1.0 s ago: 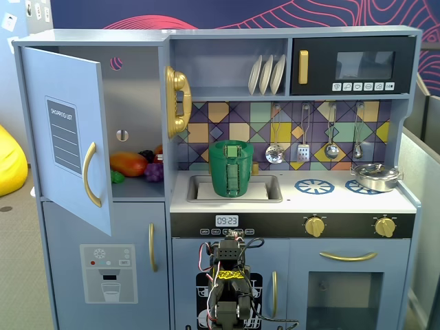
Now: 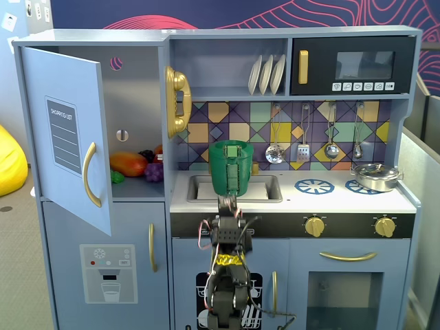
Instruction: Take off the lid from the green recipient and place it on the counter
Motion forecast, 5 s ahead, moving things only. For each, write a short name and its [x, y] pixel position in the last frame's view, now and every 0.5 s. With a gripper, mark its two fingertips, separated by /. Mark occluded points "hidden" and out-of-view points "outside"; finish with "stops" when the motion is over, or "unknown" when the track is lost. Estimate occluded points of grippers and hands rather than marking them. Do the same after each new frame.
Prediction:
green lid: [231, 148] [231, 148] [231, 148] [231, 148] [231, 148] [230, 148] [229, 136] [281, 139] [308, 171] [312, 186] [311, 189]
black robot gripper: [228, 216]/[232, 216] [229, 187]/[239, 186] [227, 164]/[247, 163] [224, 155]/[247, 153] [224, 151]/[245, 150] [226, 150]/[240, 149] [225, 139]/[236, 137] [270, 142]/[281, 142] [296, 173]/[307, 173] [299, 188]/[310, 189] [297, 190]/[313, 192]

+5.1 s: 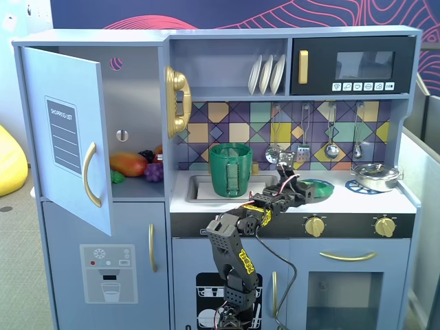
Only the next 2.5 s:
black robot gripper: [297, 190]/[313, 192] [282, 184]/[296, 187] [247, 213]/[257, 214] [230, 237]/[235, 237] [228, 244]/[232, 244] [229, 245]/[233, 245]

